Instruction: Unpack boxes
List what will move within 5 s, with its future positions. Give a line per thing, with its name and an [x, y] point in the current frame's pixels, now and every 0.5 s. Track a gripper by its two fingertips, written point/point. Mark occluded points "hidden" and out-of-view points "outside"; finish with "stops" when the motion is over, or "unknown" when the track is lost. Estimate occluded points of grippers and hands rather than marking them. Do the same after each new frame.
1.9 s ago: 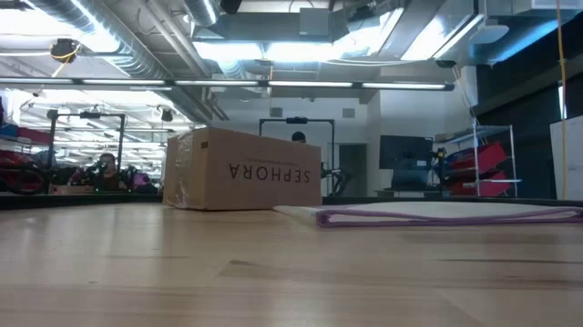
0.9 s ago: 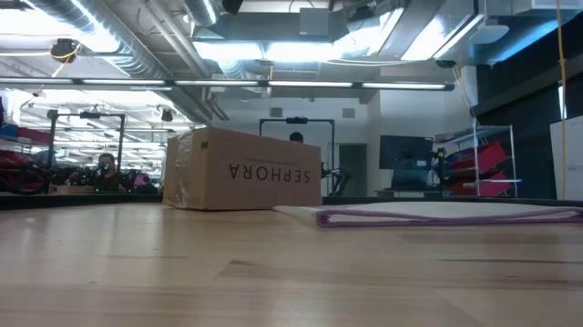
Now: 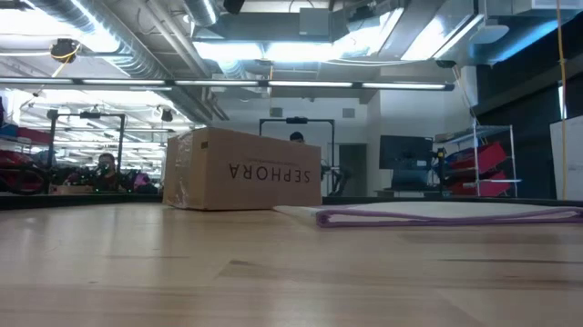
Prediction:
robot's left gripper: outside outside outside outside outside outside outside outside outside/[278, 3] outside outside

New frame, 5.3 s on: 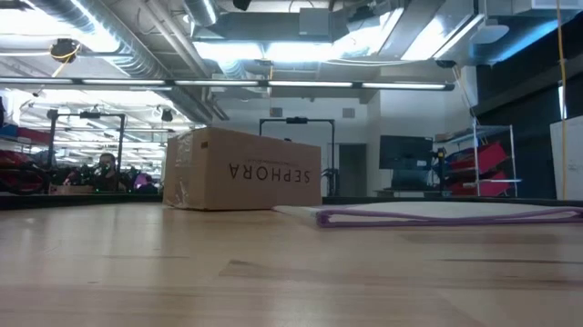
robot's left gripper: outside outside outside outside outside outside outside [316, 8]/outside [312, 19]/[321, 11] [313, 17]/[321, 8] [314, 13]/[322, 4]
robot's right gripper: outside outside outside outside outside outside [334, 24]/[330, 17] [330, 18]/[328, 11] [328, 15]/[325, 8] [323, 7]/outside [323, 8]/outside

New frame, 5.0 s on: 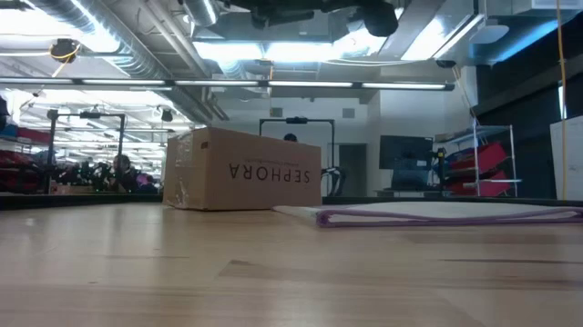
robot's left gripper: [314, 13]/[322, 4] [318, 7]/[322, 4] [314, 14]/[316, 14] [311, 22]/[313, 22] [312, 22]/[313, 22] [314, 18]/[315, 18] [316, 16]/[317, 16] [315, 19]/[321, 10] [312, 25]/outside [323, 24]/outside [324, 26]/[334, 6]
robot's right gripper: [323, 8]/outside [324, 10]/[322, 3] [324, 13]/outside [328, 18]/outside [328, 20]/outside [330, 23]/[330, 15] [336, 23]/[335, 19] [340, 24]/[339, 19] [344, 32]/[342, 27] stops

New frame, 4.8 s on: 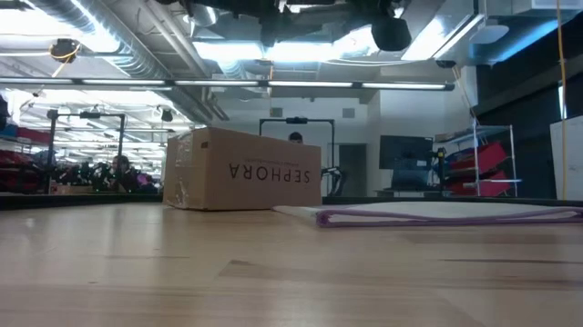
robot's left gripper: [322, 27]/[334, 2] [326, 19]/[334, 2] [328, 23]/[335, 6] [327, 26]/[334, 11] [330, 20]/[333, 13] [324, 34]/[327, 31] [310, 58]/[310, 64] [304, 25]/[306, 31] [306, 7]/[305, 16] stops
robot's right gripper: [342, 29]/[340, 24] [337, 29]/[336, 24] [333, 29]/[331, 24] [334, 31]/[332, 26] [335, 32]/[333, 27] [335, 37]/[334, 22] [323, 34]/[330, 28] outside/[335, 13] outside outside [321, 6]/outside

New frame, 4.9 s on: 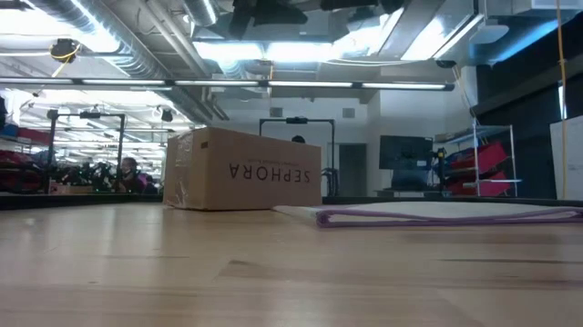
robot's left gripper: [308, 6]/[307, 15] [309, 4]/[307, 14] outside/[309, 8] outside/[309, 6] outside/[309, 5] outside/[308, 5] outside/[308, 4] outside/[309, 5] outside/[309, 8] outside/[309, 5] outside/[310, 0]
robot's right gripper: [322, 7]/outside [321, 4]/outside outside outside outside outside outside outside outside outside outside

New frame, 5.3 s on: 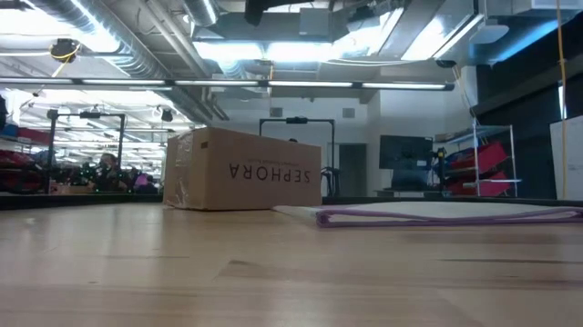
robot's left gripper: outside outside outside outside outside/[311, 1] outside/[310, 2] outside/[310, 4] outside/[309, 7] outside/[309, 8] outside/[310, 6] [304, 1]/[307, 15]

